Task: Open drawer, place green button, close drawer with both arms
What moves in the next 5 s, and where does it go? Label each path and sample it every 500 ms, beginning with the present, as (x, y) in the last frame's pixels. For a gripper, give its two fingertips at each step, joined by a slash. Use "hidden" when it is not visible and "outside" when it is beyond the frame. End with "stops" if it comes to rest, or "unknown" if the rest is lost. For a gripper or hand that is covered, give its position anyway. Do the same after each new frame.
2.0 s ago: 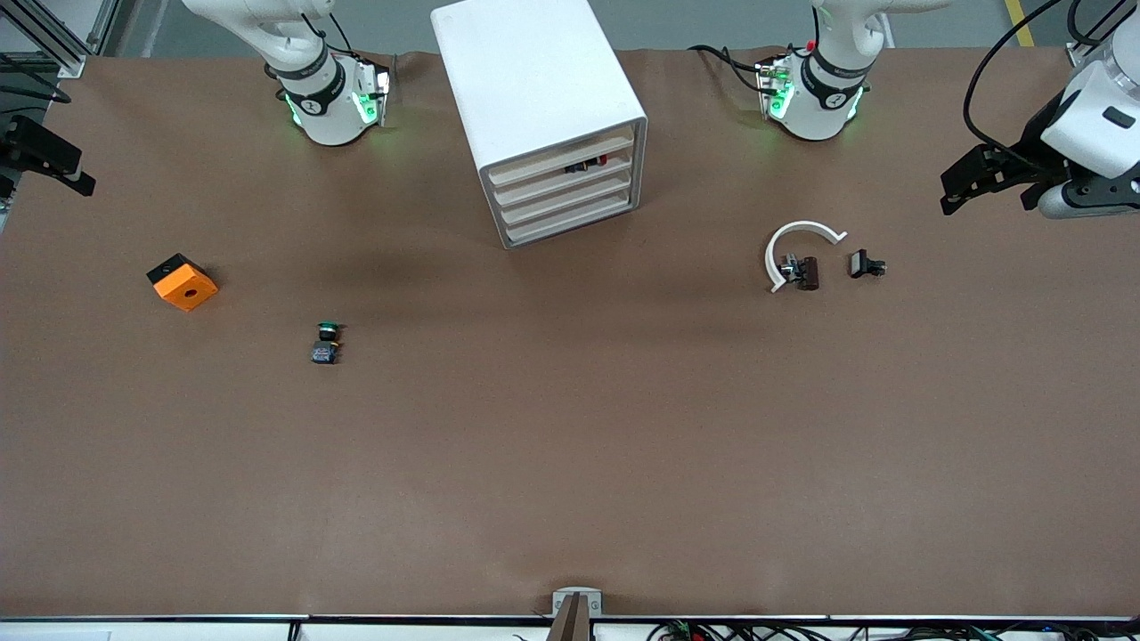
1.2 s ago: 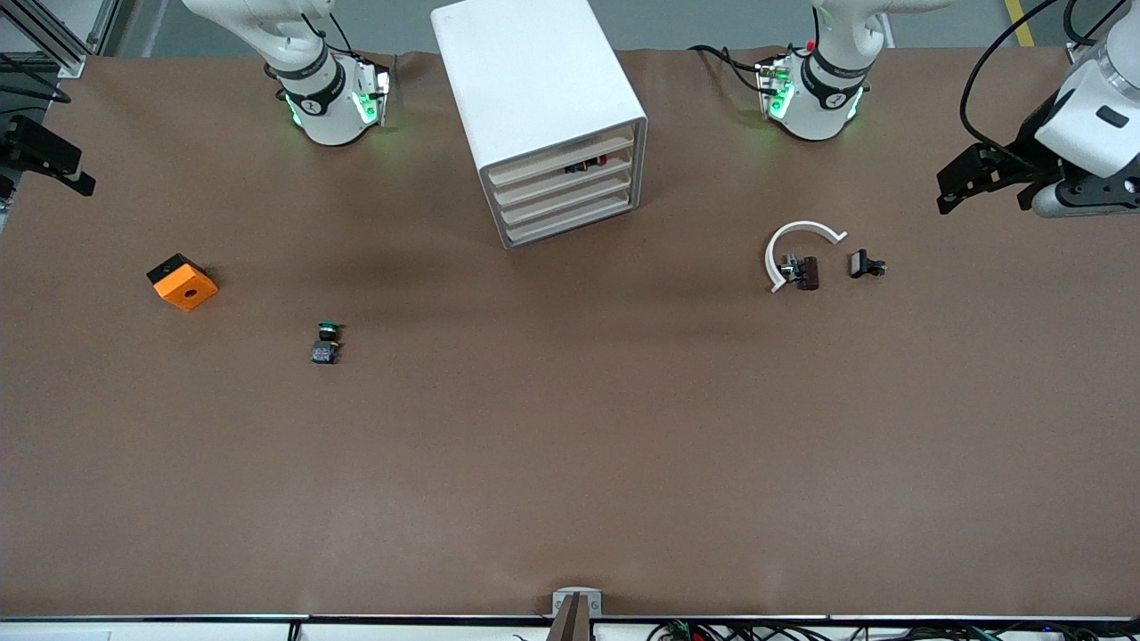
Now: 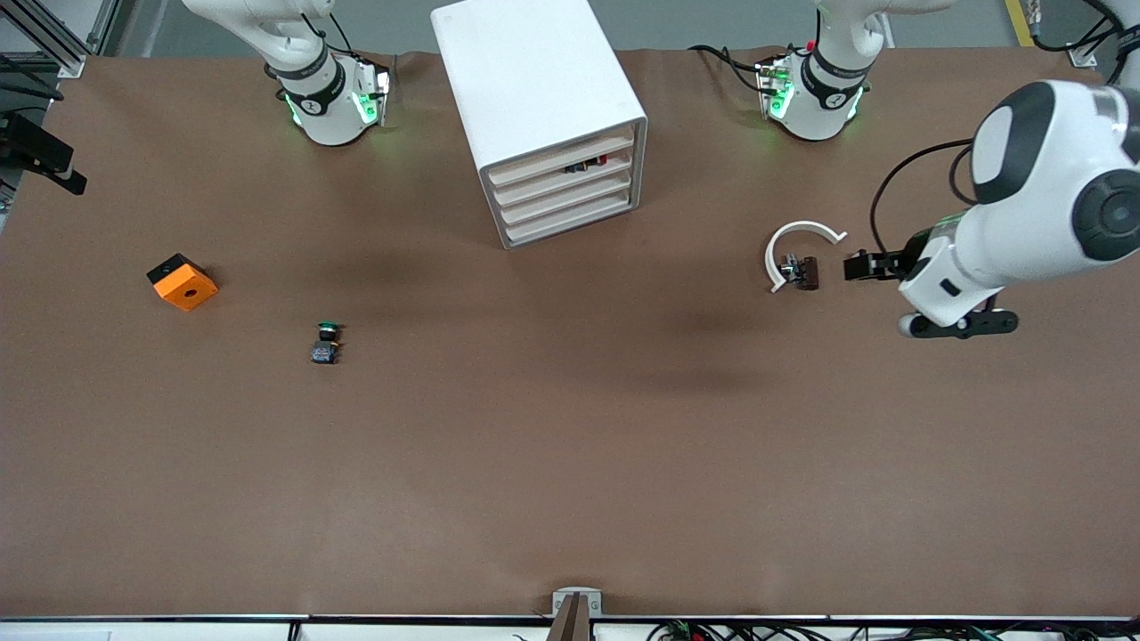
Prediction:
robot's left gripper: (851, 274)/(911, 270) (768, 287)/(823, 278) (717, 291)/(764, 269) (687, 308)/(719, 269) (660, 303)/(680, 260) (656, 262)/(670, 222) (636, 238)/(647, 203) (625, 234)/(631, 202) (629, 230)/(630, 202) (632, 219)/(632, 193) (616, 209)/(618, 187)
robot's right gripper: (2, 189)/(82, 188) (30, 221)/(105, 220) (64, 272)/(133, 272) (66, 292)/(134, 293) (115, 326)/(175, 331) (168, 355)/(223, 362) (201, 368)/(253, 374) (240, 377)/(289, 384) (276, 368)/(322, 376) (288, 360)/(332, 367) (293, 356)/(336, 364)

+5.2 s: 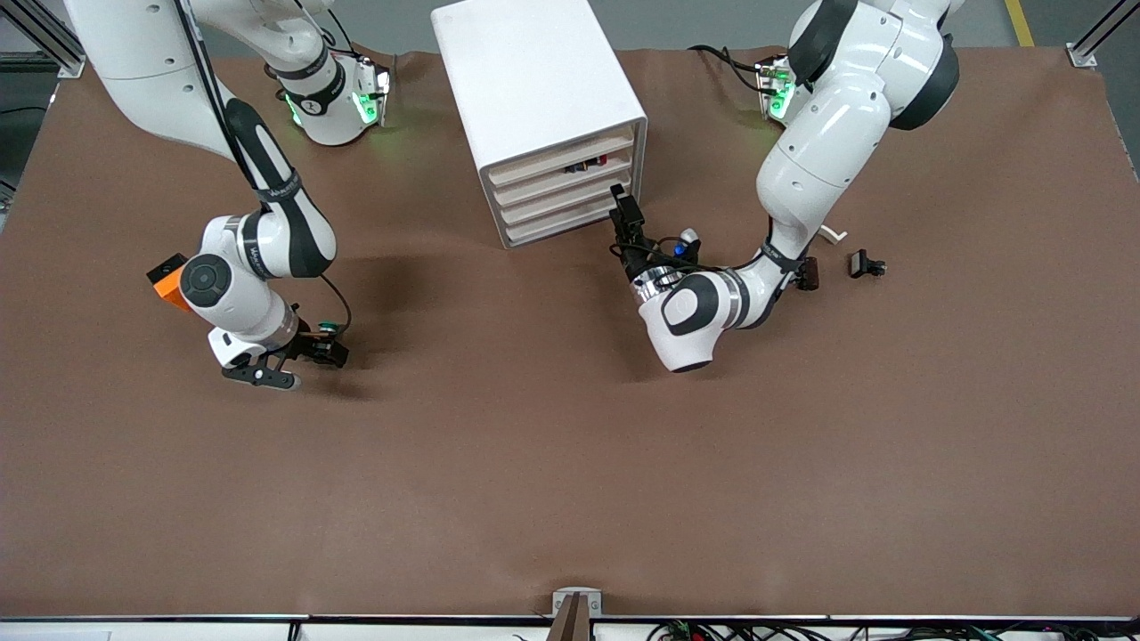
green push button: (326, 344) (326, 344) (326, 344) (326, 344) (324, 344) (320, 344) (318, 344) (317, 344) (317, 344) (324, 347) (368, 346)
white drawer: (556, 171) (556, 171) (556, 171) (556, 171) (556, 172) (559, 178) (564, 188) (569, 199) (574, 209) (578, 218) (582, 227)
robot's left gripper: (612, 207)/(614, 185) (610, 198)/(610, 182) (608, 193)/(608, 178) (604, 183)/(604, 174) (603, 181)/(603, 177) (608, 189)/(608, 185) (614, 203)/(614, 199) (619, 214)/(619, 210) (624, 225)/(624, 221) (629, 234)/(629, 230) (639, 244)/(639, 240)
robot's right gripper: (294, 355)/(337, 363) (297, 351)/(340, 359) (308, 352)/(334, 357) (312, 351)/(331, 355) (310, 352)/(329, 356) (306, 352)/(325, 357) (305, 352)/(324, 357) (304, 353)/(323, 358) (304, 353)/(323, 358) (303, 354)/(322, 360) (361, 352)/(378, 363)

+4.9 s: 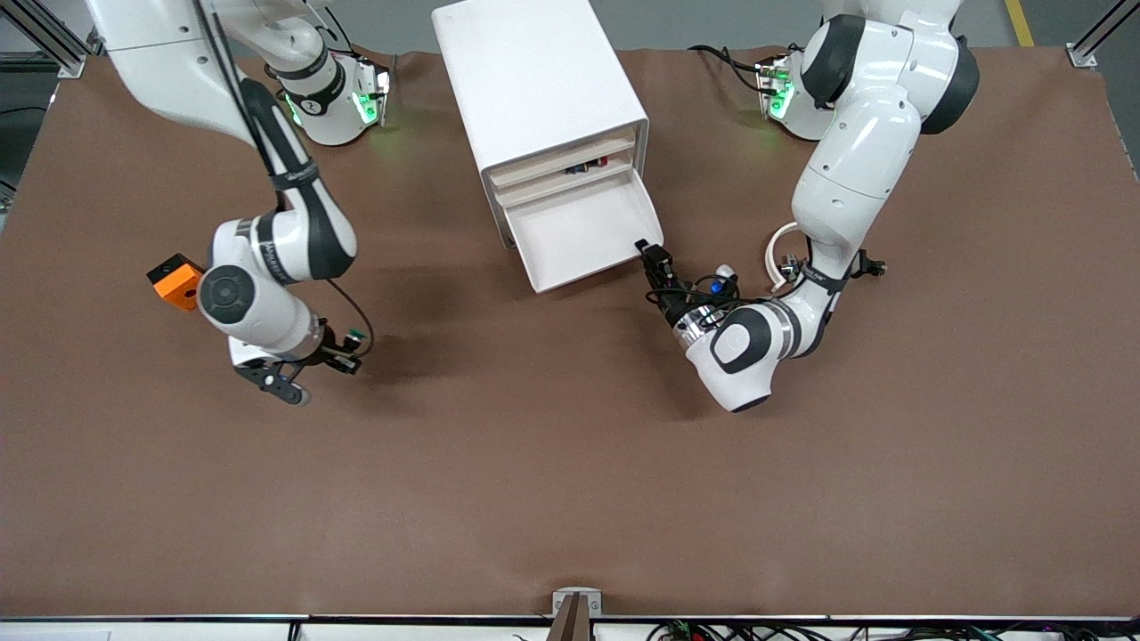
green push button: (347, 351) (426, 333) (480, 298) (534, 263) (582, 233) (595, 231) (604, 233) stops
robot's left gripper: (638, 243)/(638, 239) (640, 246)/(640, 240) (648, 261)/(647, 239) (651, 264)/(651, 240) (650, 265)/(656, 237) (657, 273)/(676, 237) (651, 317)/(678, 277) (643, 338)/(672, 299) (648, 360)/(678, 323) (646, 379)/(676, 340) (637, 366)/(672, 332)
robot's right gripper: (336, 357)/(353, 367) (411, 335)/(428, 349) (484, 294)/(498, 311) (534, 260)/(545, 278) (570, 225)/(577, 244) (578, 220)/(584, 240) (591, 226)/(596, 244) (593, 228)/(598, 246) (587, 214)/(607, 253) (556, 220)/(599, 249) (466, 264)/(522, 284)

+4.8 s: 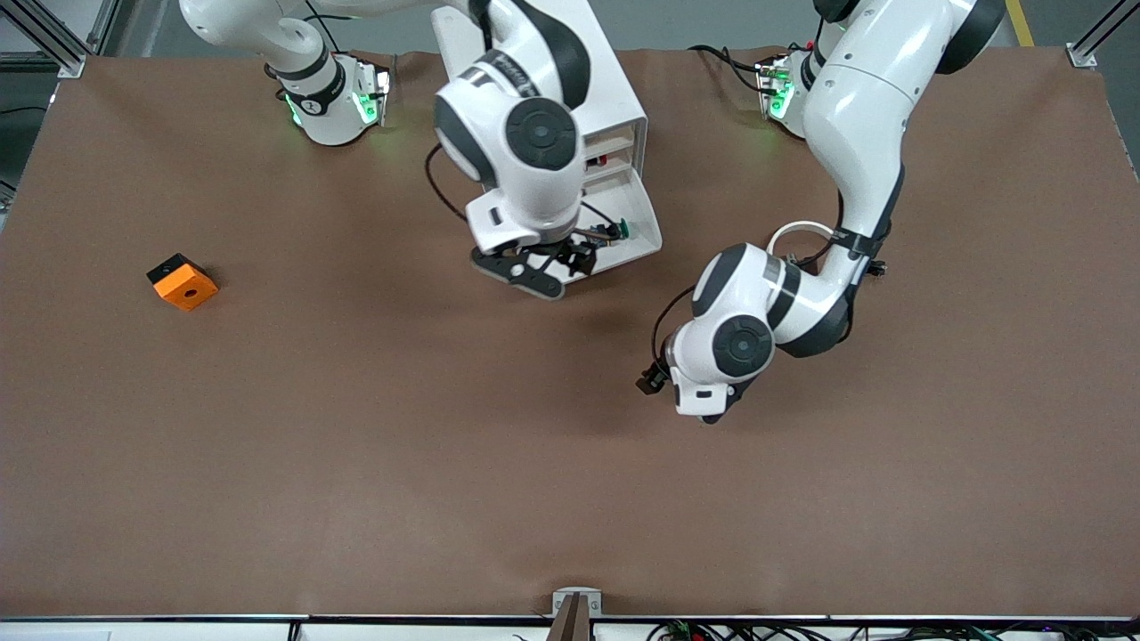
white drawer: (582, 228) (582, 228) (582, 227) (578, 219) (574, 210) (569, 201) (562, 186) (556, 171) stops
robot's left gripper: (647, 375)/(680, 339) (626, 353)/(664, 324) (587, 335)/(629, 311) (568, 315)/(612, 298) (557, 288)/(600, 273) (548, 262)/(591, 250) (542, 245)/(585, 232) (537, 232)/(578, 217) (534, 224)/(575, 208) (535, 225)/(575, 208) (551, 258)/(592, 238)
robot's right gripper: (522, 245)/(573, 268) (344, 305)/(408, 314) (115, 336)/(186, 334) (61, 322)/(131, 323) (39, 318)/(110, 321) (7, 282)/(83, 286) (13, 233)/(88, 233) (17, 215)/(92, 214) (35, 206)/(109, 203) (24, 205)/(99, 203) (17, 205)/(94, 204)

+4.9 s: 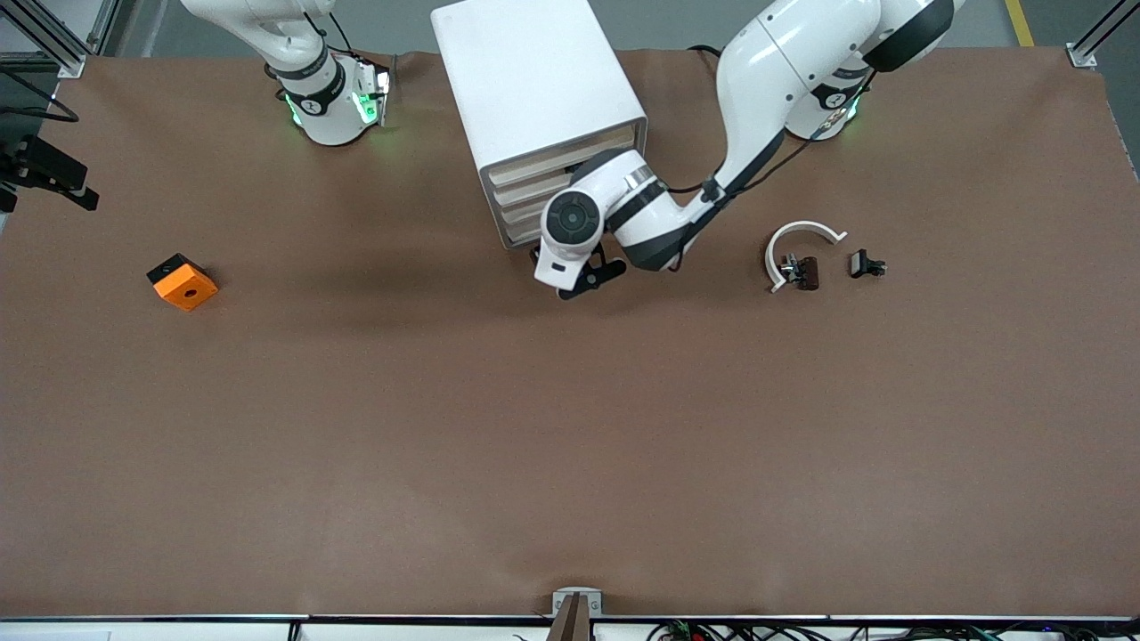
robot's left gripper: (547, 251)/(587, 232) (581, 295)/(622, 275) (632, 325)/(675, 306) (680, 344)/(726, 324) (716, 350)/(763, 335) (751, 334)/(800, 329) (811, 323)/(864, 321) (882, 314)/(940, 312) (900, 299)/(961, 298) (898, 299)/(958, 300) (884, 284)/(946, 285)

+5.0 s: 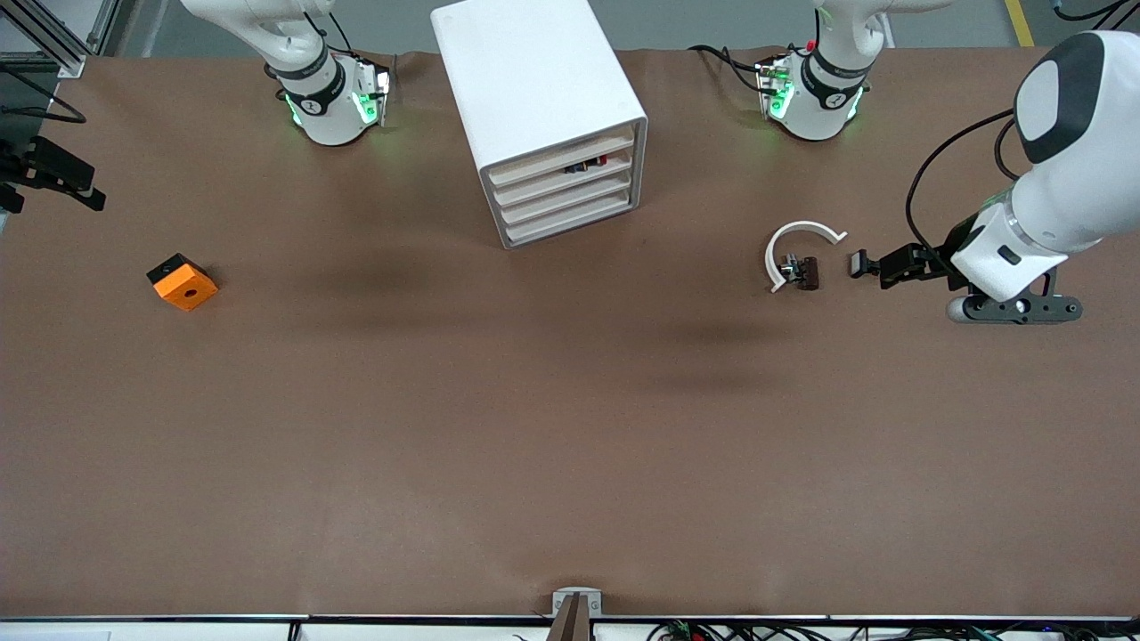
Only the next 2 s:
robot's left gripper: (883, 283)/(946, 285) (872, 247)/(938, 247) (922, 202)/(993, 202) (944, 193)/(1016, 193) (940, 193)/(1013, 194)

